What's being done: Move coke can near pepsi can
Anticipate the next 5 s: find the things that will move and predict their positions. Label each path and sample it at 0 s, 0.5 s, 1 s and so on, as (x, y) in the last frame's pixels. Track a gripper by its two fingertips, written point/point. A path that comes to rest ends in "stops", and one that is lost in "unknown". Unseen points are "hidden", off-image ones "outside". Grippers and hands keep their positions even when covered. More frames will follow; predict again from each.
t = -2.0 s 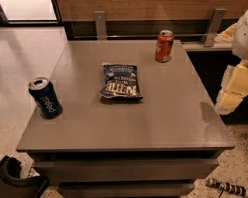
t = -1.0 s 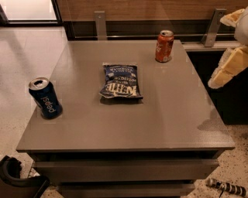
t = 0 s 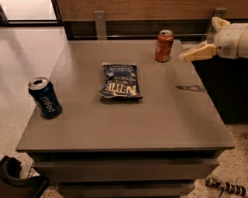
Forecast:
red coke can: (164, 46) (164, 46) (164, 46) (164, 46) (164, 46) (164, 46) (164, 46) (163, 47) (161, 47) (159, 47) (158, 48)
robot gripper: (181, 58)/(213, 19) (178, 50)/(212, 17) (171, 49)/(202, 19) (162, 49)/(189, 21) (160, 50)/(185, 25) (159, 53)/(183, 30) (156, 60)/(179, 38) (154, 55)/(170, 41) (153, 53)/(165, 43) (152, 52)/(164, 43) (150, 53)/(161, 43)

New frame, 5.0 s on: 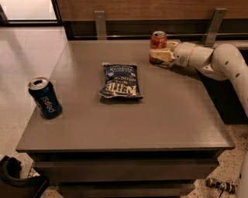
red coke can: (158, 48) (162, 42) (165, 39) (162, 42) (145, 64) (127, 86) (114, 95) (101, 95) (93, 97) (93, 98) (92, 99)
robot gripper: (150, 53)/(161, 43) (154, 49)/(165, 38) (155, 46)/(169, 36) (151, 49)/(166, 38) (134, 73)/(149, 60) (117, 96)/(132, 80) (104, 105)/(118, 87) (91, 107)/(104, 87) (84, 108)/(97, 87) (83, 110)/(97, 90) (83, 110)/(96, 90)

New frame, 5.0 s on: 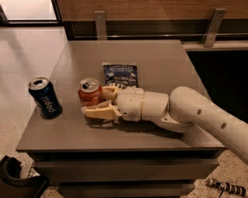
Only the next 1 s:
robot gripper: (83, 110)/(96, 90) (82, 114)/(97, 86) (82, 128)/(104, 77)

